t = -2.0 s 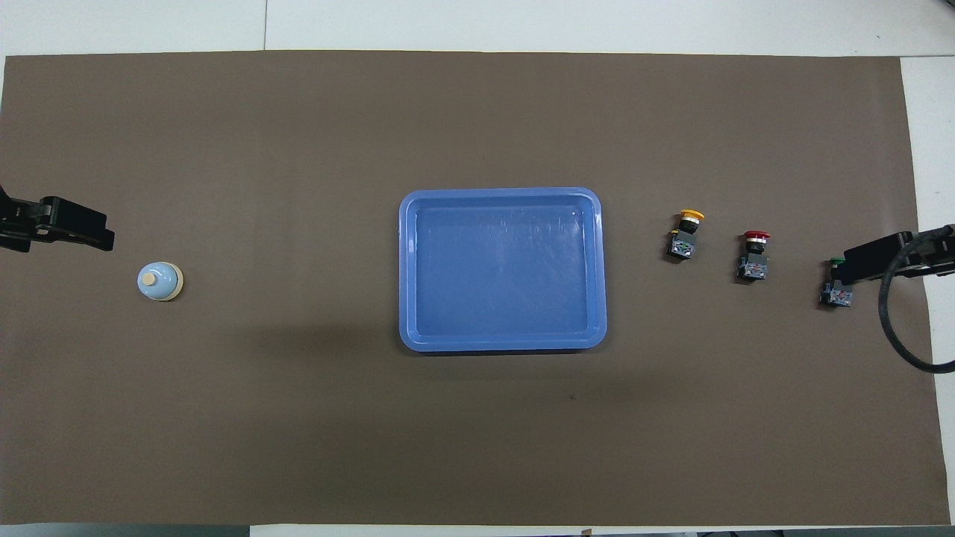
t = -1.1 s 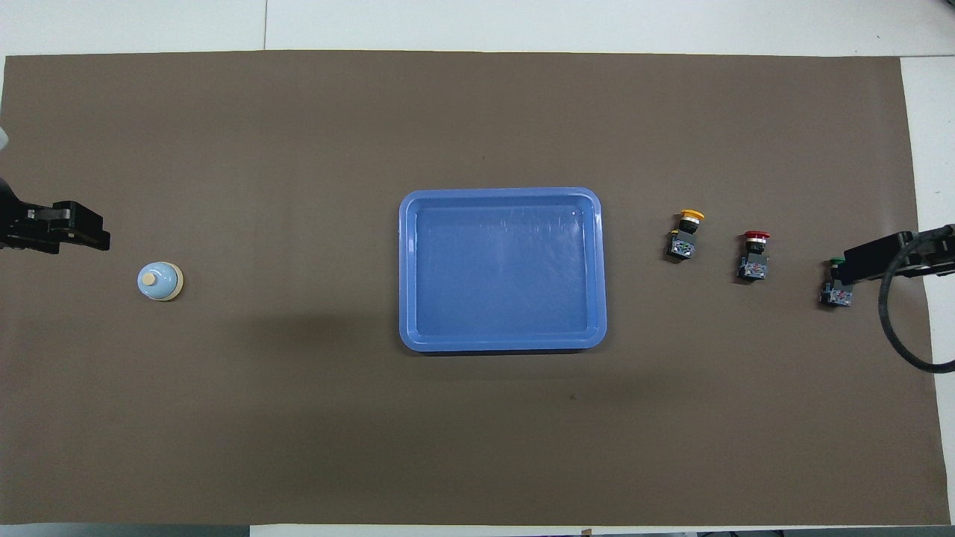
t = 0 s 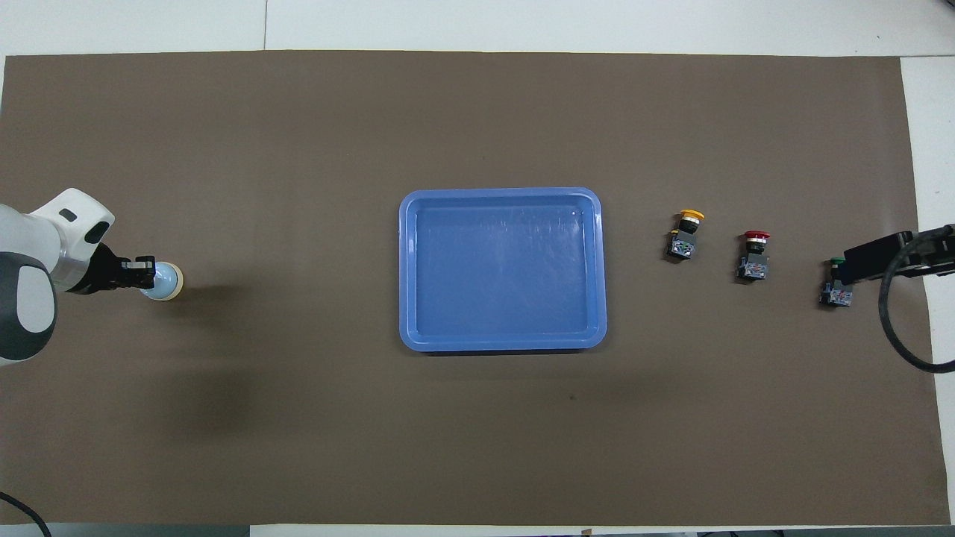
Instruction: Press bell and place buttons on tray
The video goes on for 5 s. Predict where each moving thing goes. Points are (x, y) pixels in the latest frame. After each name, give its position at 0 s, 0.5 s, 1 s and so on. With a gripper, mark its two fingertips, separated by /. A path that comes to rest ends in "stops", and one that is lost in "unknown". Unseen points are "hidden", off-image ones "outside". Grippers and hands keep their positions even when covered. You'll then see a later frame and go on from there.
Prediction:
robot's left gripper: (145, 279)/(145, 279) (134, 272)/(133, 272) (112, 255)/(88, 258) (109, 287)/(33, 294) (116, 284)/(42, 290) (121, 281)/(47, 286) (113, 279)/(38, 285) stops
robot's right gripper: (938, 264)/(849, 273) (938, 264)/(849, 273) (938, 264)/(849, 273) (938, 264)/(849, 273) outside/(873, 271) outside/(877, 273) (848, 264)/(774, 265) (742, 245)/(685, 244) (707, 237)/(656, 238) (696, 235)/(663, 235) (689, 234)/(667, 234)

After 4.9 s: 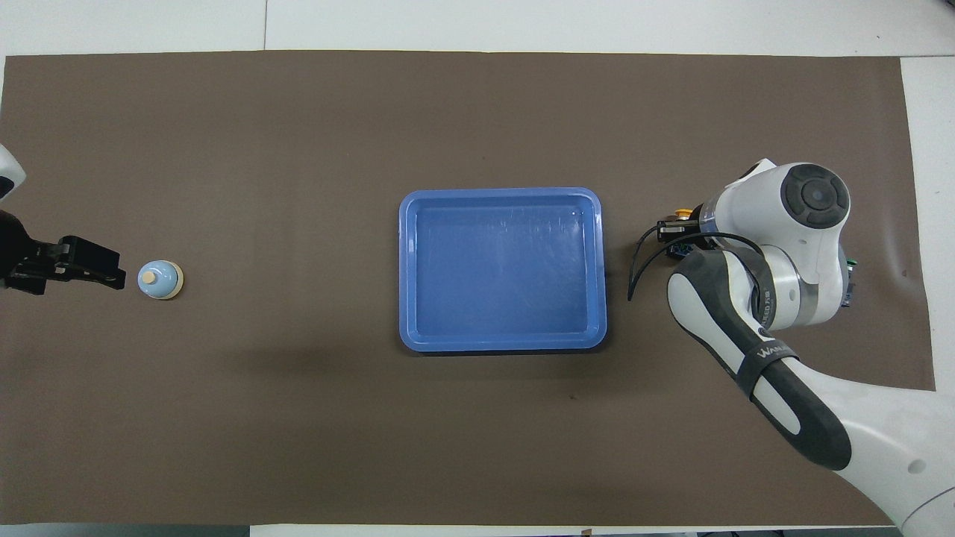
yellow push button: (679, 234) hidden (557, 273) (554, 277) (554, 277) (554, 277) (554, 277) (554, 277) (554, 277) (554, 277) hidden
red push button: hidden (754, 257) (754, 257) (754, 257) (754, 257) hidden (754, 257) (754, 257) (738, 258) (665, 239) hidden
robot's right gripper: (689, 236)/(668, 236) (614, 236)/(590, 236) (579, 262)/(556, 262) (564, 279)/(543, 278) (605, 264)/(551, 255) (735, 230)/(677, 224) (784, 246)/(730, 238) (771, 260)/(720, 253) (748, 261)/(726, 259) (696, 237)/(672, 235) (539, 274)/(514, 270)

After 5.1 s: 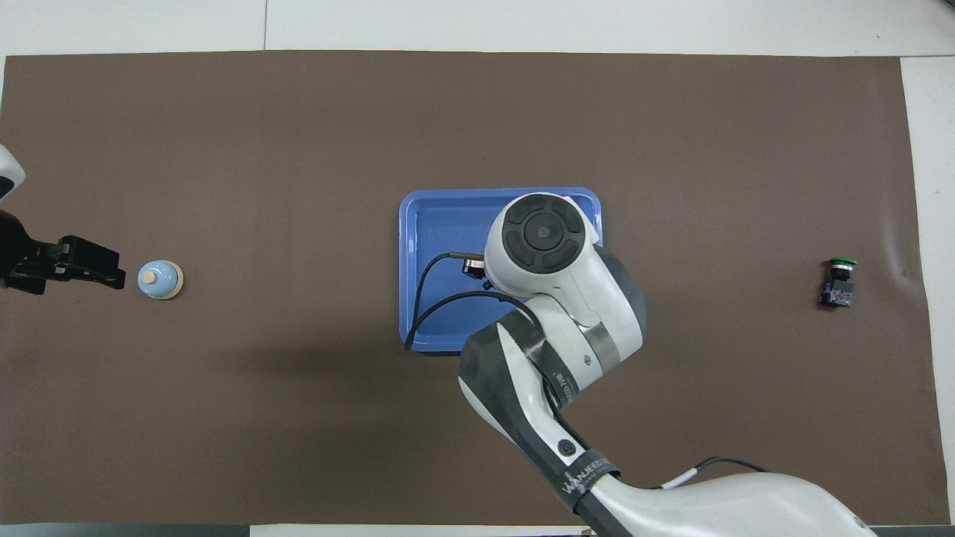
green push button: (839, 283) (839, 283) (839, 283) (839, 283) hidden (839, 283) (839, 283) (839, 283) (815, 260) (668, 234) hidden
robot's right gripper: (523, 279)/(498, 275) (498, 289)/(476, 285) (526, 285)/(482, 272) (641, 252)/(582, 235) (808, 241)/(747, 231) (875, 265)/(818, 256) (872, 283)/(818, 272) (858, 295)/(821, 288) (828, 274)/(804, 272) (683, 248)/(657, 245) (520, 278)/(494, 273)

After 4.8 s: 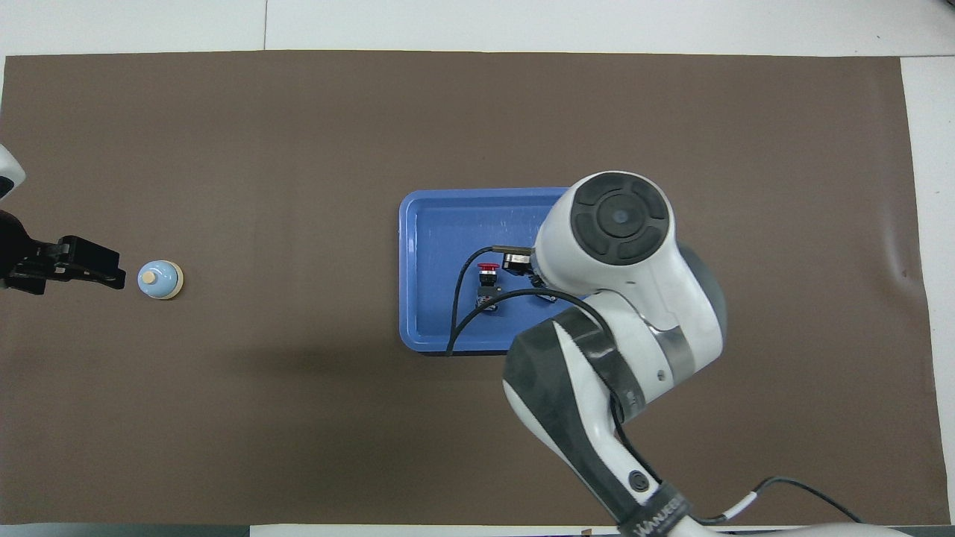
robot's left gripper: (113, 279)/(37, 285) (113, 279)/(37, 285) (113, 279)/(37, 285) (113, 279)/(37, 285) (113, 279)/(37, 285) (113, 279)/(37, 285) (113, 279)/(38, 285) (117, 278)/(46, 283) (90, 271)/(73, 273) (81, 266)/(80, 266) (109, 264)/(108, 264)
robot's right gripper: (559, 276)/(532, 272) (471, 275)/(447, 269) (460, 275)/(438, 270) (464, 285)/(430, 276) (545, 239)/(488, 217) (728, 205)/(658, 203) (852, 231)/(772, 234) (866, 258)/(782, 264) (878, 257)/(794, 261) (898, 256)/(813, 258) (903, 255)/(818, 257)

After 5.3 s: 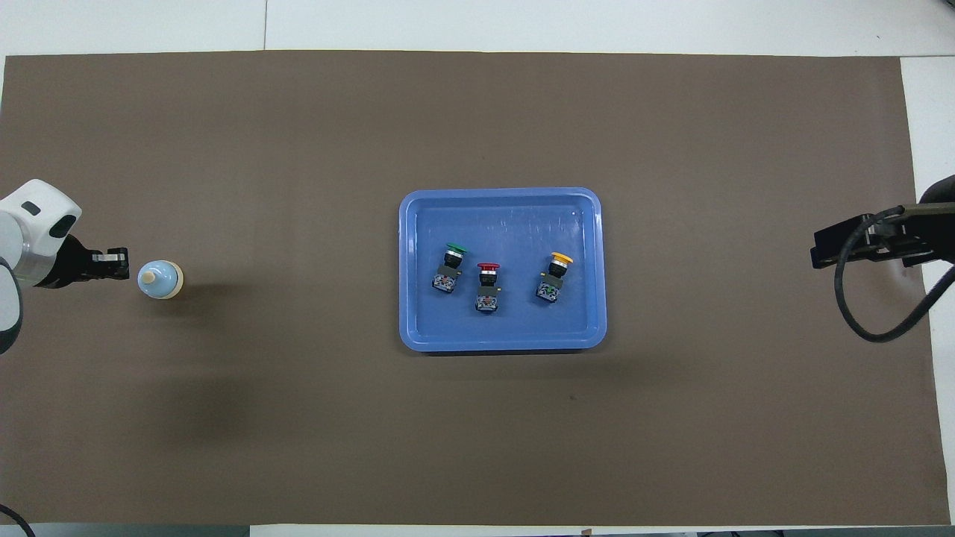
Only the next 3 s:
robot's left gripper: (120, 270)/(119, 270) (137, 270)/(136, 270) (109, 252)/(97, 254) (99, 265)/(28, 272) (126, 271)/(53, 274) (115, 264)/(41, 268) (110, 249)/(36, 253)

